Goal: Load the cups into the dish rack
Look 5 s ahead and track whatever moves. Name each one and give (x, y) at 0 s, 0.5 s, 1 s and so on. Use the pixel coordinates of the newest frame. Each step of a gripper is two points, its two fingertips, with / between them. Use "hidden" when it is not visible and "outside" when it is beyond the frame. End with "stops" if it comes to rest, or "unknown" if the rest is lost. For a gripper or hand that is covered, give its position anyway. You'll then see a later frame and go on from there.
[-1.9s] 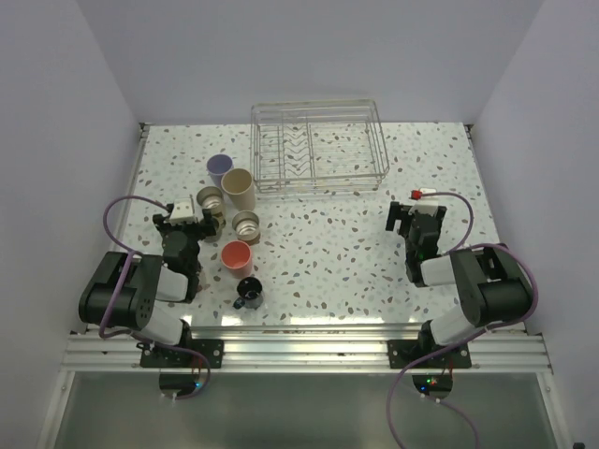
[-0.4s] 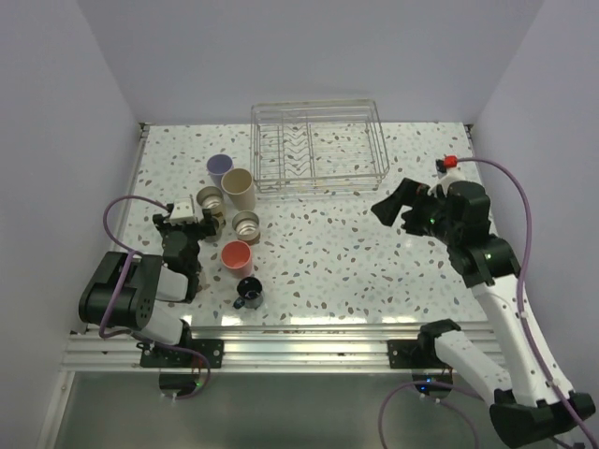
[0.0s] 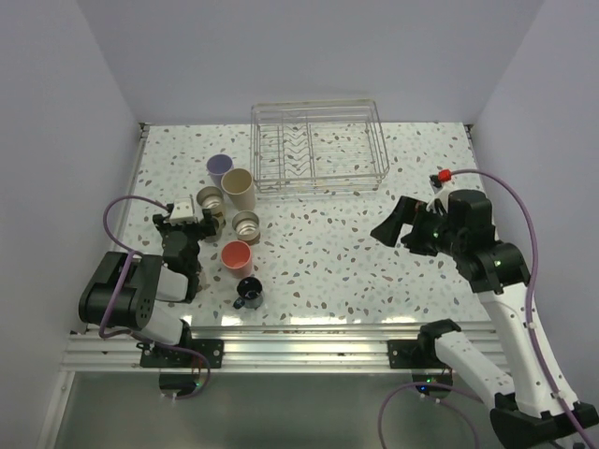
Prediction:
cream steel cup with brown patch: (212, 202) (212, 202) (212, 202) (212, 202) (211, 202) (210, 199) (202, 160) (243, 130) (263, 122) (267, 119) (261, 122)
robot's left gripper: (173, 212)/(205, 208) (167, 194)/(201, 190) (186, 177)/(205, 173) (193, 203)/(204, 200) (194, 207)/(205, 203) (201, 205)/(201, 205) (182, 160)/(182, 160) (229, 133)/(229, 133) (252, 117)/(252, 117) (256, 118)/(256, 117) (256, 122)/(260, 119)
robot's right gripper: (373, 231)/(401, 238) (373, 232)/(401, 239) (375, 233)/(404, 239) (377, 236)/(406, 240) (377, 235)/(406, 239) (374, 233)/(404, 237) (351, 178)/(375, 184) (301, 113)/(310, 130) (281, 105)/(288, 123) (273, 103)/(278, 117) (267, 106)/(273, 122)

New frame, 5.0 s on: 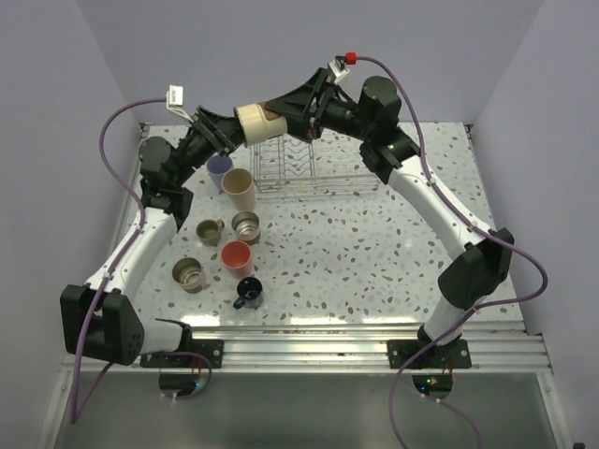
cream steel cup with brown patch: (261, 123) (296, 100) (351, 110) (356, 121) (357, 128) (356, 130) (359, 138) (364, 151) (366, 158) (359, 167) (371, 187)
robot's left gripper: (256, 122)/(260, 119) (213, 151)/(241, 140) (188, 160)/(222, 150) (194, 173)/(227, 166) (201, 176)/(233, 170) (203, 178)/(235, 172) (205, 179)/(237, 174) (206, 182)/(238, 176) (212, 184)/(242, 179) stops
robot's right gripper: (267, 106)/(273, 122) (300, 85)/(313, 99) (348, 97)/(371, 103) (354, 115)/(375, 118) (351, 119)/(372, 121) (350, 120)/(372, 121) (350, 125)/(372, 126) (353, 135)/(374, 135) (360, 145)/(385, 144) (351, 159)/(374, 158) (362, 180)/(385, 178)

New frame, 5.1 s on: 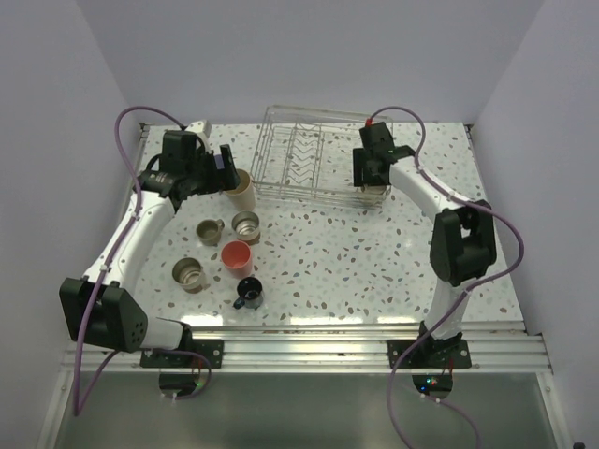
cream steel cup with brown patch: (373, 190) (373, 200) (365, 202) (367, 205) stops
tall beige cup: (240, 189) (240, 189) (240, 189) (240, 189) (240, 189) (240, 189) (226, 168) (227, 140) (256, 99) (262, 89) (263, 91)
robot's left gripper: (210, 185)/(240, 180) (210, 187)/(240, 182) (210, 187)/(240, 182) (209, 186)/(239, 182) (210, 191)/(239, 186) (217, 191)/(231, 187) (222, 188)/(222, 187) (207, 127)/(207, 127) (237, 99)/(237, 98) (242, 90)/(242, 89) (245, 94)/(245, 94)
robot's right gripper: (363, 183)/(387, 182) (366, 196)/(390, 195) (354, 194)/(377, 191) (355, 196)/(384, 191) (358, 169)/(392, 165) (358, 160)/(393, 157) (354, 159)/(388, 156) (297, 121)/(318, 130) (286, 91)/(282, 114) (276, 80)/(269, 99) (275, 80)/(269, 100)

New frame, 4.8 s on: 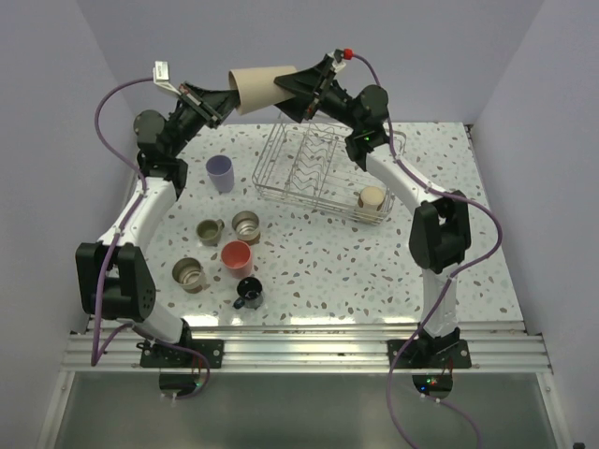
tall beige cup: (262, 89) (265, 94) (301, 101) (356, 133) (373, 174) (376, 187) (377, 191) (377, 192) (376, 190) (375, 187) (376, 184)
robot's left gripper: (244, 92)/(244, 92) (247, 98)/(247, 98) (239, 120)/(253, 107) (209, 158)/(236, 147) (210, 167)/(237, 155) (210, 167)/(238, 156) (207, 166)/(236, 156) (206, 166)/(235, 156) (204, 166)/(233, 156) stops
robot's right gripper: (275, 81)/(269, 98) (274, 81)/(269, 97) (293, 87)/(295, 103) (354, 114)/(377, 120) (366, 163)/(390, 164) (368, 174)/(391, 175) (369, 179)/(392, 180) (369, 178)/(392, 180) (367, 176)/(390, 178) stops

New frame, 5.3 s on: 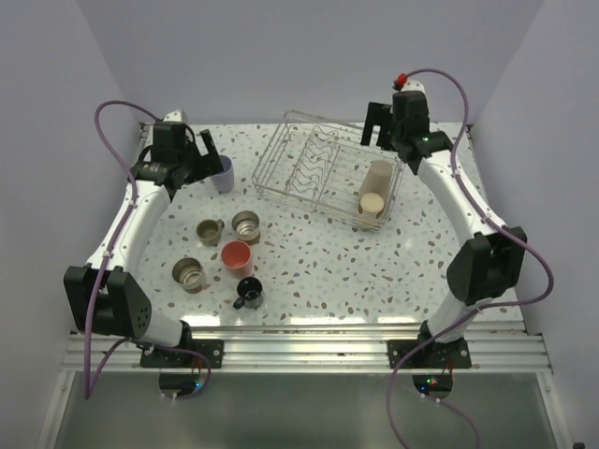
lavender cup: (221, 173) (221, 173) (221, 174) (221, 166) (235, 103) (258, 78) (268, 77) (273, 75) (307, 87) (369, 125) (388, 150)
robot's left gripper: (190, 176)/(221, 164) (181, 180)/(210, 166) (194, 182)/(216, 172) (206, 165)/(207, 165) (219, 101)/(219, 100) (243, 74)/(243, 74) (251, 73)/(251, 73) (257, 74)/(258, 74) (246, 97)/(255, 88) (198, 143)/(222, 126) (178, 161)/(206, 144)
robot's right gripper: (366, 136)/(399, 140) (367, 126)/(401, 134) (365, 135)/(398, 142) (363, 133)/(396, 140) (317, 95)/(332, 111) (279, 73)/(280, 94) (278, 61)/(275, 78) (277, 64)/(276, 79) (309, 75)/(316, 90) (368, 115)/(389, 123) (381, 142)/(403, 147)

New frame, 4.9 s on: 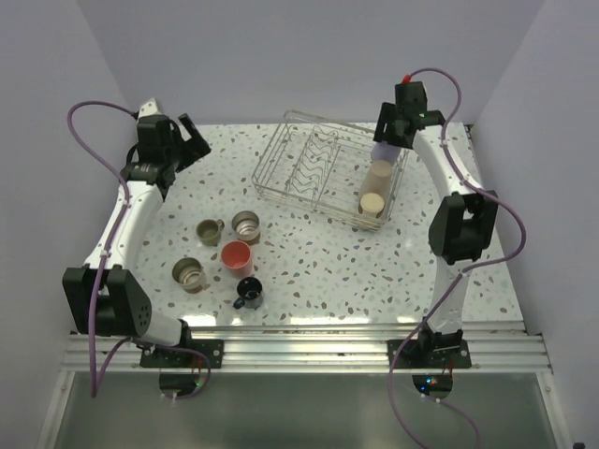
lavender cup: (387, 149) (389, 159) (388, 165) (388, 164) (388, 162) (388, 162) (388, 162) hidden hidden hidden hidden
cream steel cup with brown band: (246, 227) (246, 227) (246, 227) (246, 227) (246, 227) (246, 227) (249, 209) (256, 166) (263, 122) (267, 101) (267, 100)
robot's left gripper: (178, 161)/(206, 144) (179, 161)/(207, 144) (185, 162)/(212, 146) (186, 165)/(214, 149) (211, 176)/(236, 169) (227, 212)/(243, 210) (237, 227)/(238, 227) (221, 159)/(222, 159) (251, 107)/(251, 107) (257, 104)/(257, 104) (255, 101)/(255, 100)
robot's right gripper: (380, 140)/(402, 144) (381, 150)/(402, 153) (379, 155)/(401, 159) (375, 154)/(404, 159) (382, 116)/(413, 125) (352, 124)/(384, 133) (352, 136)/(385, 145) (337, 109)/(365, 121) (288, 85)/(292, 111) (278, 74)/(277, 100) (271, 82)/(272, 105)

